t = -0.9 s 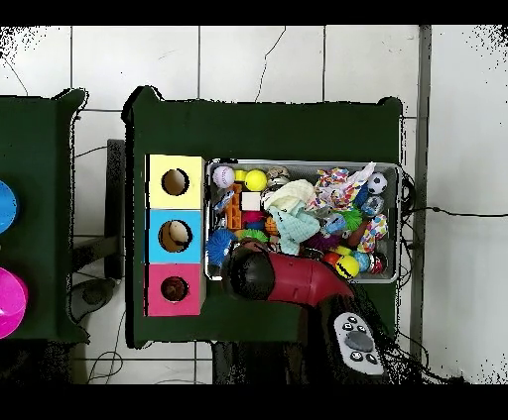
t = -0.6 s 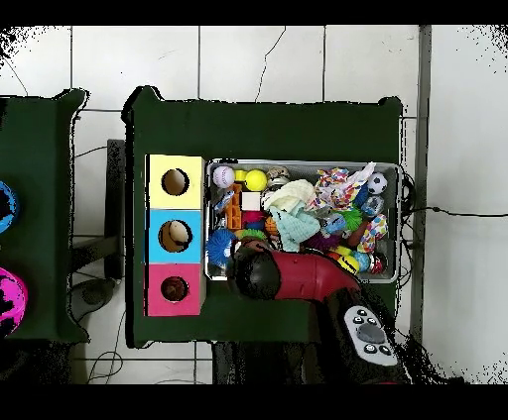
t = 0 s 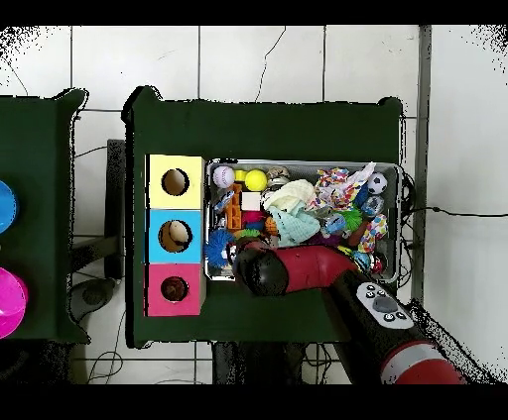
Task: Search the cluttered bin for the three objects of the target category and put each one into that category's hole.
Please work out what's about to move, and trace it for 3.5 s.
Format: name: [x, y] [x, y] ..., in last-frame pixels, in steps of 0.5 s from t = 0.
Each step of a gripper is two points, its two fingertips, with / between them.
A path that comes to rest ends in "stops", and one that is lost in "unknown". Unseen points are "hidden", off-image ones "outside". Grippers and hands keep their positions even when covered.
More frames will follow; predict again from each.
green spiky ball: [249, 242] [247, 241] hidden hidden hidden [253, 254] [254, 259] [255, 261]
gripper: [238, 241]/[252, 237] [231, 236]/[245, 232] [233, 231]/[247, 227] [238, 232]/[251, 226] [242, 231]/[254, 225] [245, 235]/[259, 231] [248, 242]/[261, 240] [253, 244]/[253, 244]

